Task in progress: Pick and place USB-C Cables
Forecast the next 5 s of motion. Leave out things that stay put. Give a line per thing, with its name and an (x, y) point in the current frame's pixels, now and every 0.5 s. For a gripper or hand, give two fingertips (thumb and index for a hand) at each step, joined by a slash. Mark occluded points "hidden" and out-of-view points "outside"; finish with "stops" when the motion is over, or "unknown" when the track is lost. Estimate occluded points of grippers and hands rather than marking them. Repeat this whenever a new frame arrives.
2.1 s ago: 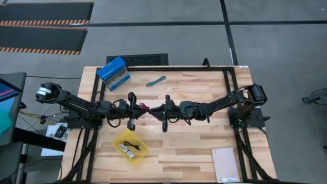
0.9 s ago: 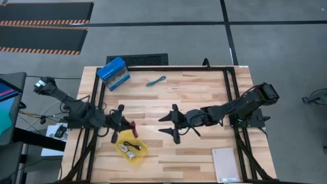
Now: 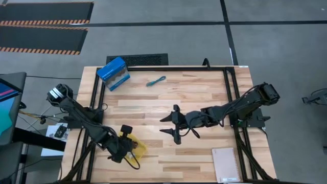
robot's left gripper: (131, 145)/(131, 145) (130, 144)/(130, 144) (130, 144)/(130, 144) (130, 144)/(130, 144) (130, 145)/(130, 145) (131, 144)/(129, 147) (132, 141)/(130, 146) (136, 136)/(134, 141) (133, 127)/(132, 133) (133, 125)/(131, 131) (132, 125)/(130, 130)
robot's right gripper: (160, 130)/(160, 121) (160, 130)/(160, 121) (160, 133)/(161, 123) (161, 135)/(161, 126) (161, 135)/(161, 126) (161, 135)/(161, 126) (160, 131)/(161, 122) (159, 125)/(160, 116) (157, 105)/(160, 97) (160, 86)/(164, 80) (158, 78)/(160, 70)

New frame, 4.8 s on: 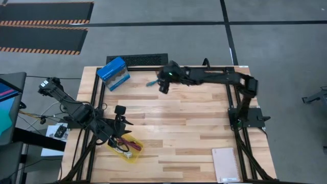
teal coiled cable: (156, 81) (156, 81) (156, 81) (156, 81) (156, 81) (156, 81) (156, 81) (156, 81) (156, 81) (156, 81) (160, 86)
human hand: outside (177, 182)/(174, 170) (182, 174)/(181, 162) (184, 182)/(182, 171) outside outside outside outside outside outside outside
robot's left gripper: (133, 125)/(131, 131) (131, 123)/(130, 129) (132, 120)/(131, 125) (139, 104)/(140, 109) (147, 85)/(149, 88) (151, 84)/(153, 86) (151, 88)/(153, 91) (158, 105)/(158, 105) (159, 90)/(159, 90) (150, 82)/(150, 82) (155, 90)/(155, 90)
robot's right gripper: (158, 81)/(161, 73) (159, 76)/(160, 69) (166, 79)/(167, 73) (167, 79)/(167, 72) (175, 81)/(175, 73) (178, 94)/(177, 85) (175, 103)/(174, 93) stops

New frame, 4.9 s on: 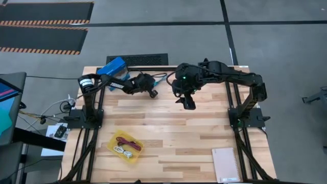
teal coiled cable: (159, 81) (167, 107) (169, 123) (170, 131) (171, 129) (170, 128) (169, 127) (168, 123) (166, 120) (158, 119) (146, 118)
robot's left gripper: (153, 87)/(153, 87) (161, 110)/(161, 110) (162, 124)/(162, 124) (163, 128)/(163, 131) (163, 124)/(162, 130) (154, 123)/(154, 130) (151, 125)/(150, 132) (149, 124)/(149, 130) (150, 123)/(150, 130) (138, 109)/(139, 117) (126, 107)/(124, 114)
robot's right gripper: (176, 103)/(174, 94) (177, 105)/(176, 96) (185, 127)/(185, 118) (187, 141)/(189, 132) (174, 139)/(175, 131) (172, 134)/(175, 126) (174, 132)/(177, 125) (173, 132)/(176, 126) (173, 128)/(173, 127) (161, 112)/(161, 112) (153, 113)/(153, 113)

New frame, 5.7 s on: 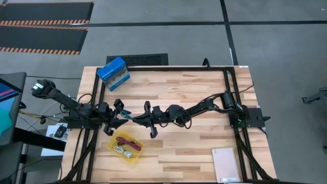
teal coiled cable: (130, 117) (128, 116) (128, 115) (129, 116) (132, 116) (134, 117) (132, 130) (127, 138) (124, 143) hidden hidden
robot's left gripper: (131, 113)/(128, 120) (132, 113)/(130, 120) (133, 114)/(131, 121) (132, 115)/(132, 115) (133, 115)/(133, 115) (136, 117)/(136, 117) (137, 131)/(137, 131) (128, 147)/(128, 147) (124, 145)/(124, 145) (123, 146)/(123, 146) (124, 146)/(123, 148)
robot's right gripper: (133, 119)/(133, 119) (132, 119)/(132, 119) (132, 118)/(132, 117) (132, 118)/(131, 117) (132, 122)/(131, 118) (146, 114)/(145, 108) (173, 103)/(174, 97) (177, 109)/(178, 104) stops

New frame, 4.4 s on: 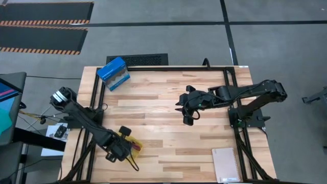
robot's left gripper: (124, 145)/(124, 145) (124, 146)/(123, 147) (123, 141)/(120, 146) (127, 120)/(126, 126) (103, 98)/(102, 105) (102, 100)/(100, 105) (109, 110)/(106, 115) (119, 120)/(116, 125) (121, 124)/(119, 129) stops
robot's right gripper: (175, 109)/(176, 105) (175, 109)/(176, 105) (175, 109)/(176, 104) (192, 97)/(192, 91) (218, 84)/(218, 79) (223, 90)/(222, 86) (219, 97)/(219, 93) (209, 102)/(208, 99) (206, 107)/(205, 103) (204, 108)/(204, 105) (204, 109)/(204, 105)

